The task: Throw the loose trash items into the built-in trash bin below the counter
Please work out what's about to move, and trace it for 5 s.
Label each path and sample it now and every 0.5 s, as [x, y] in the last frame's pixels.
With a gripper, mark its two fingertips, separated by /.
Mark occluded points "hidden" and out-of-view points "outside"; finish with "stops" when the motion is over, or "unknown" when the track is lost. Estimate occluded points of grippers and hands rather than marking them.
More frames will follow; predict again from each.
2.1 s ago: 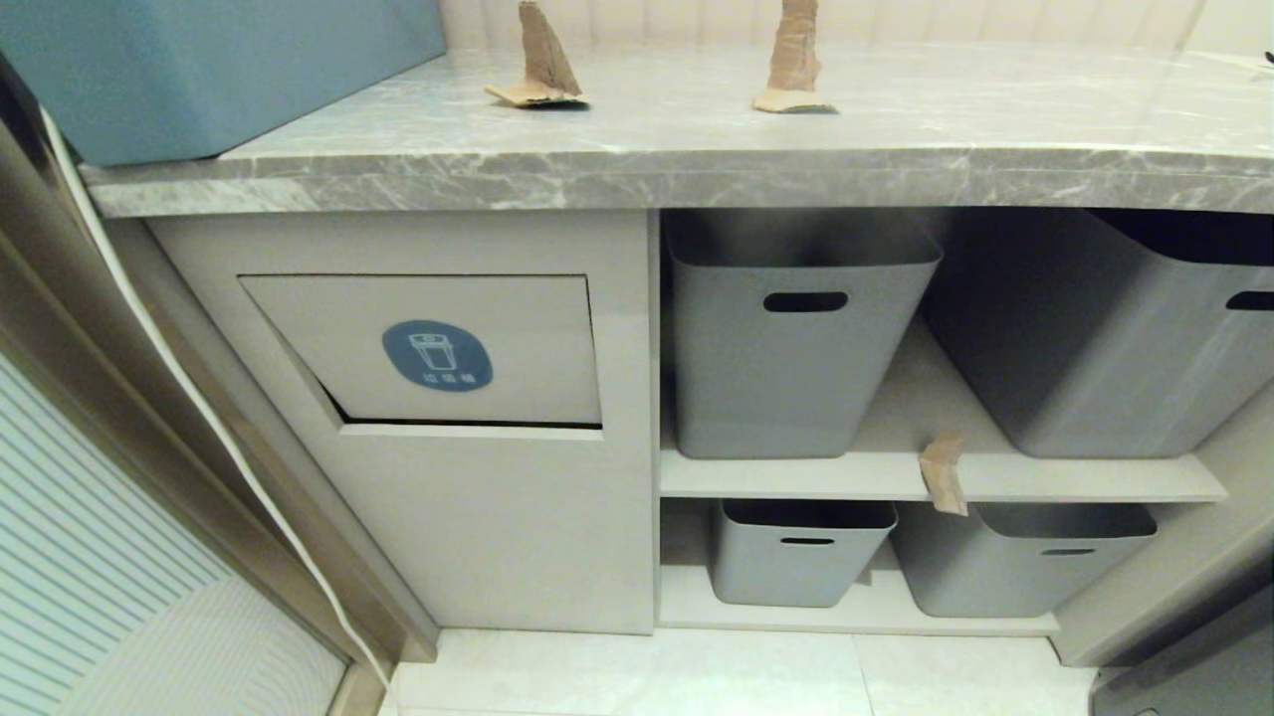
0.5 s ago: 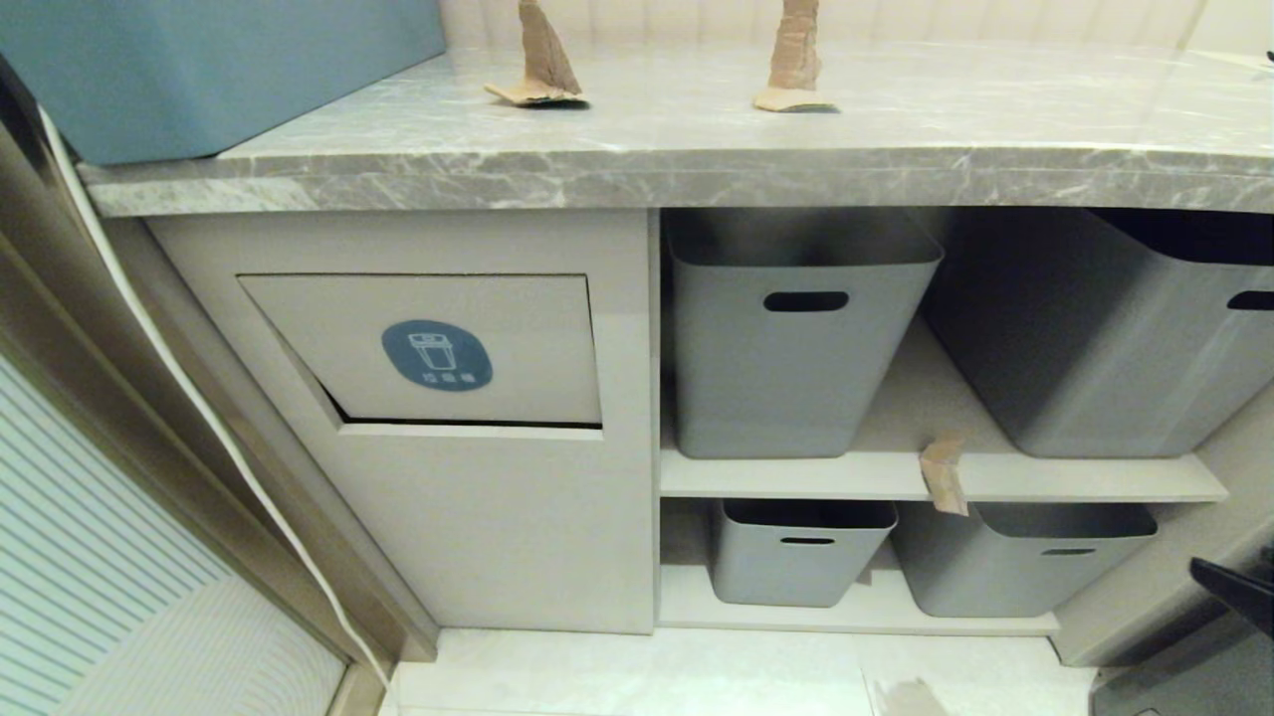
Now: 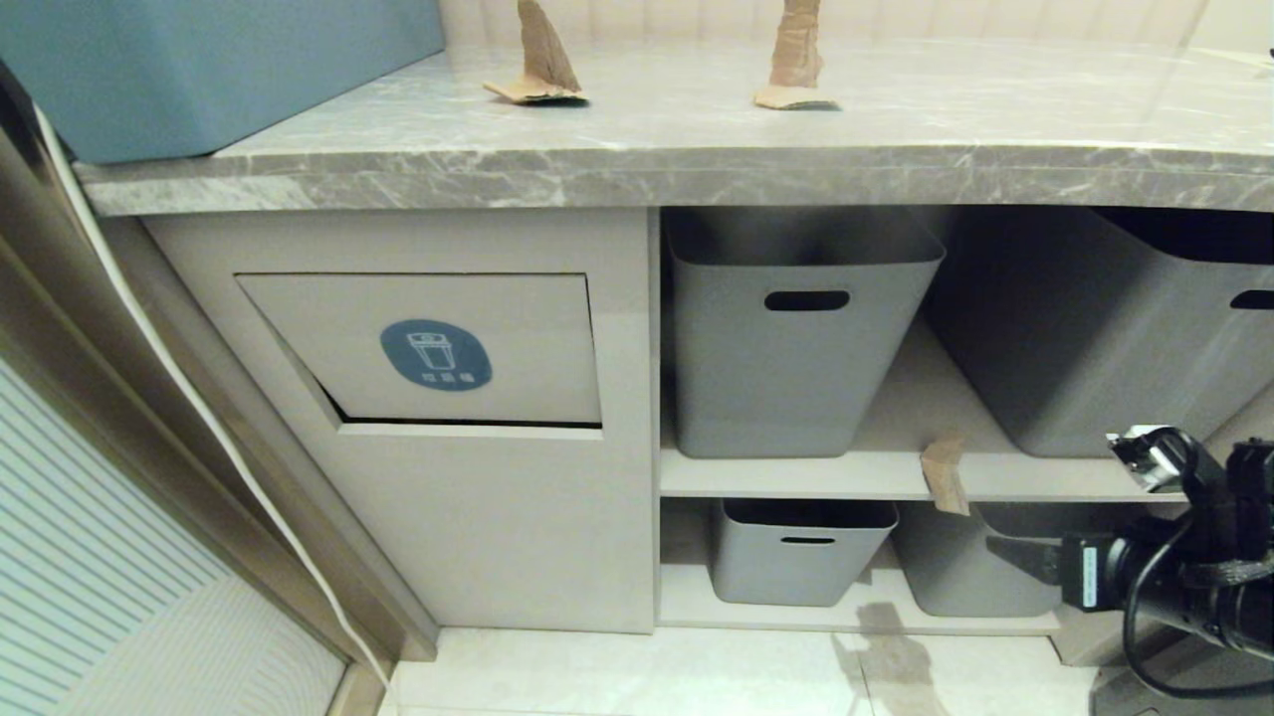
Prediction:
brown cardboard scrap: [942, 473] [942, 473] [942, 473] [942, 473] [946, 470] [951, 467] [968, 516] [1003, 578] [991, 612] [812, 535] [712, 479]
robot's right gripper: [990, 513]/[1069, 511] [930, 432]/[1004, 437] [908, 418]/[979, 422] [906, 426]/[959, 426] [930, 428]/[941, 428] [937, 418]/[948, 418] [938, 428]/[948, 428] [962, 517]/[965, 512] [942, 534]/[938, 521] [725, 450]/[732, 440] [658, 390]/[669, 382]

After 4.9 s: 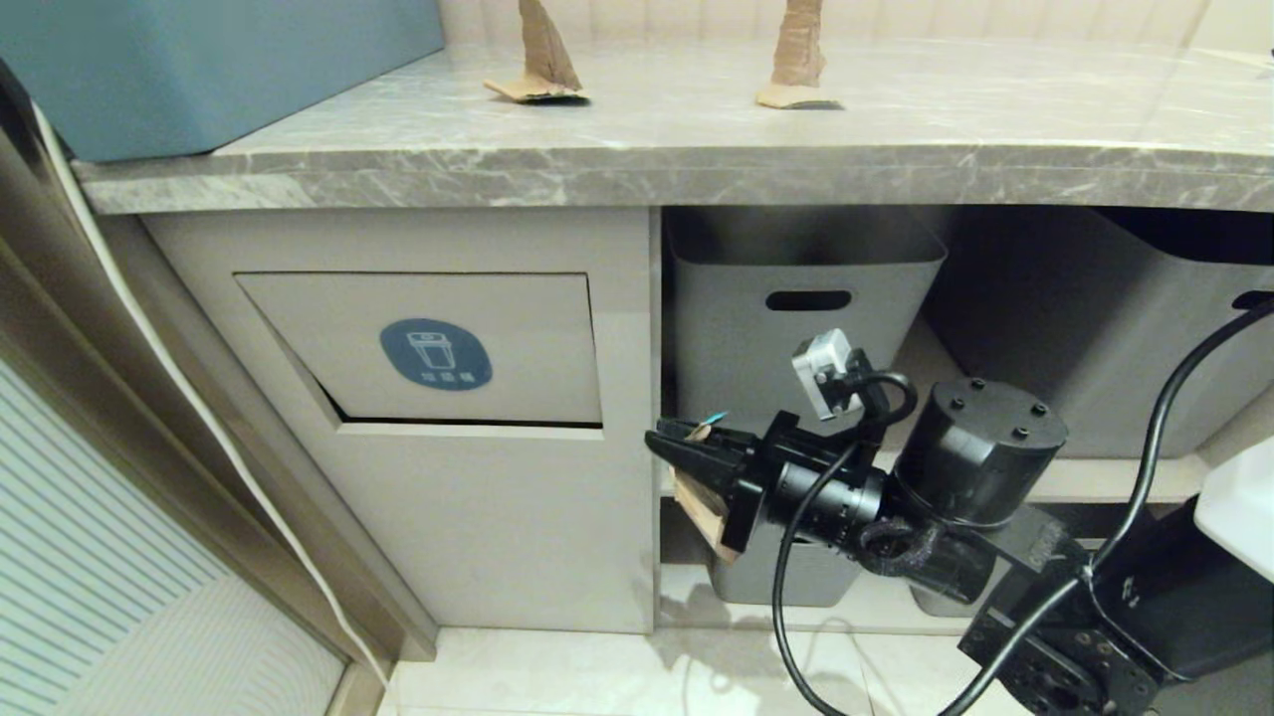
brown cardboard scrap: [703, 491] [736, 445] [790, 410] [795, 405] [779, 402] [727, 363] [706, 379] [685, 400] [666, 417] [659, 429] [651, 442]
robot's left gripper: outside outside outside outside [151, 602]/outside [476, 476]/[501, 525] [575, 423]/[660, 435] [607, 426]/[709, 438] [606, 436]/[711, 449] [600, 429]/[702, 439] [612, 436]/[688, 445]
robot's right gripper: [655, 408]/[665, 400] [696, 337]/[707, 334] [747, 302]/[756, 305] [757, 294]/[766, 297] [723, 285]/[730, 287] [675, 235]/[685, 239] [665, 274]/[677, 275] [638, 297]/[652, 296] [622, 298]/[637, 296] [619, 318]/[634, 315] [614, 320]/[629, 316]

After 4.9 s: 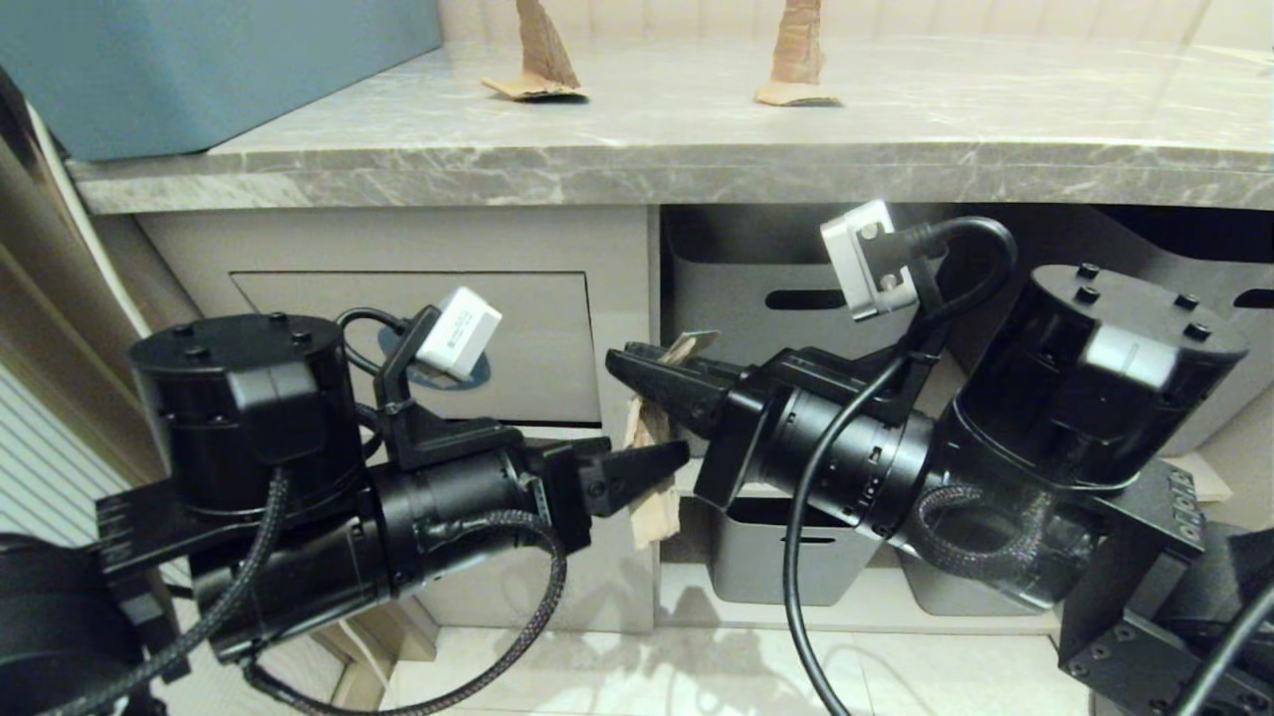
brown cardboard scrap: [653, 440] [641, 458] [625, 476] [566, 506] [469, 557] [393, 565] [382, 525] [386, 472] [404, 430] [432, 395] [443, 384]
trash bin flap with blue logo: [436, 350] [436, 350] [436, 350] [436, 350] [436, 350] [436, 350] [436, 350] [436, 350] [437, 345] [441, 333] [444, 325]
robot's left gripper: [607, 435]/[692, 445] [669, 454]/[674, 455] [664, 477]/[667, 477] [606, 490]/[609, 491] [490, 566]/[492, 567] [422, 565]/[424, 566] [374, 472]/[376, 471] [394, 441]/[396, 441] [430, 429]/[432, 429] [454, 372]/[456, 372] [455, 364]/[457, 364]
robot's right gripper: [615, 320]/[630, 317] [609, 347]/[625, 343] [600, 356]/[663, 342] [721, 292]/[765, 300] [1039, 348]/[1042, 348] outside outside stops

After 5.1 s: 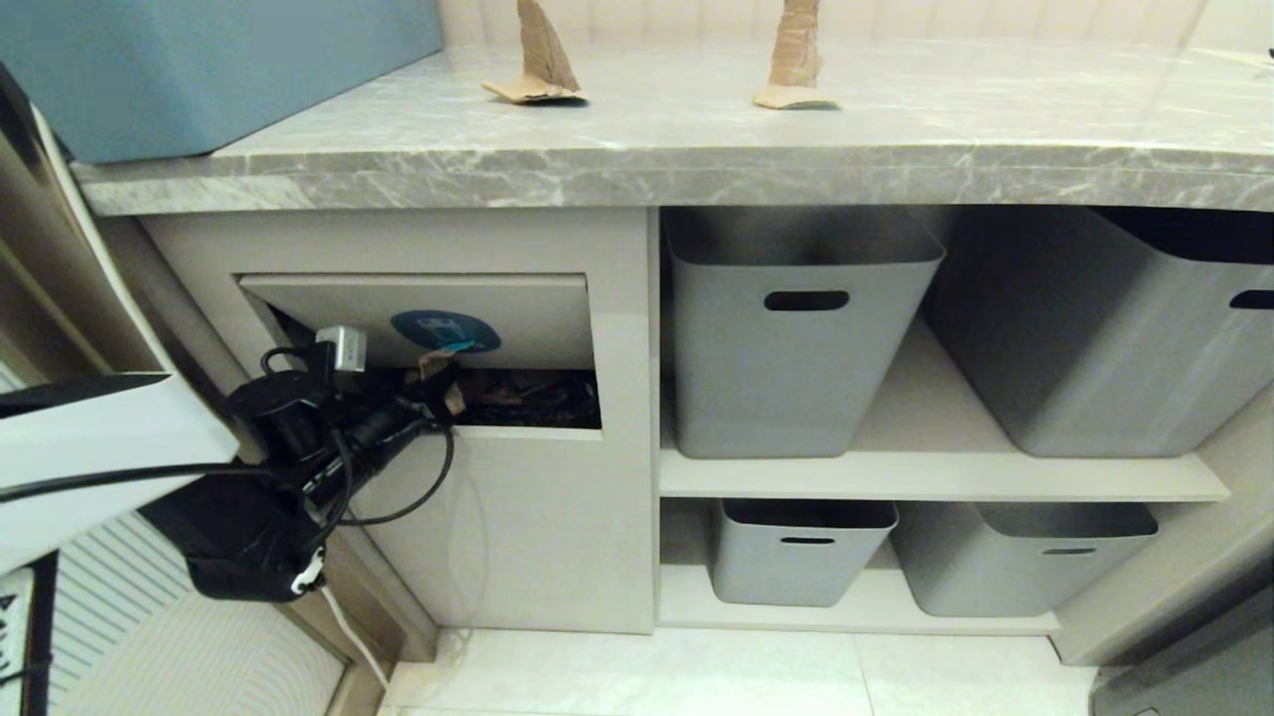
brown cardboard scrap: [444, 384] [463, 384] [470, 386] [472, 376] [480, 378] [508, 390] hidden hidden hidden hidden hidden
trash bin flap with blue logo: [444, 324] [444, 322] [444, 322] [446, 316] [446, 315] [444, 324] [444, 324] [437, 346] stops
robot's left gripper: [456, 364]/[457, 364] [440, 360]/[476, 355] [438, 363]/[485, 352] [436, 354]/[489, 344] [423, 354]/[485, 342] [455, 372]/[513, 370] [439, 366]/[504, 369] [423, 403]/[490, 405] [360, 379]/[390, 381] [177, 417]/[179, 417] outside

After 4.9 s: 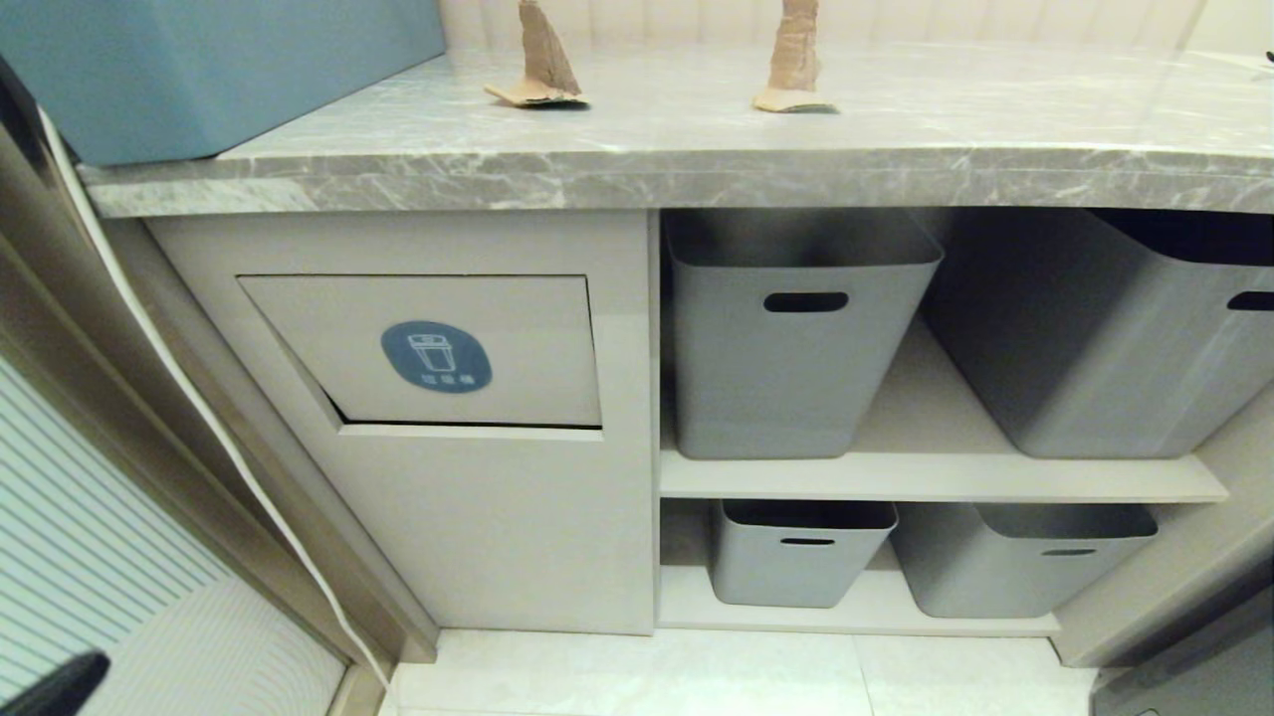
trash bin flap with blue logo: [436, 350] [436, 350] [436, 350] [437, 353] [456, 401] [475, 446] [489, 486] [502, 518] [510, 536] stops
robot's left gripper: [97, 637]/[101, 638] outside outside outside stops

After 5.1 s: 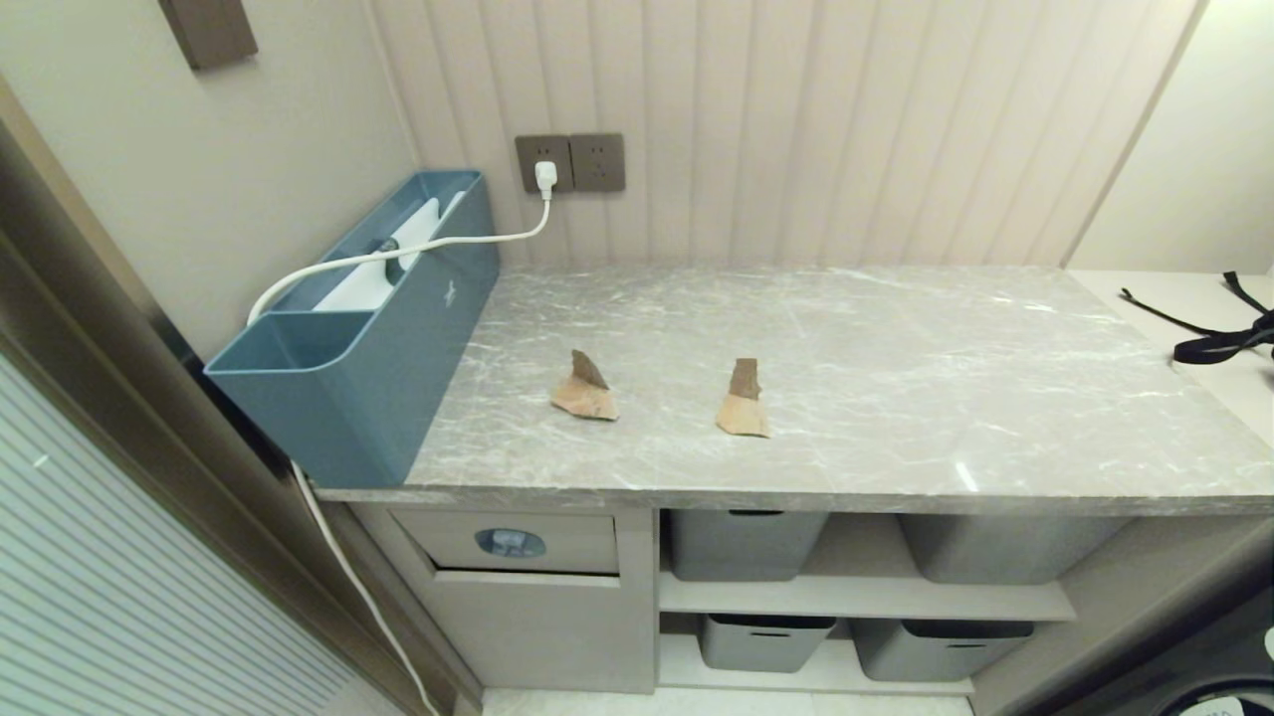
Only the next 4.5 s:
robot's left gripper: outside outside outside [252, 333]/[254, 334] [484, 290]/[528, 300] [541, 257]/[611, 263] [563, 319]/[635, 332] [549, 343]/[622, 357] [550, 339]/[622, 350] [577, 344]/[612, 349]

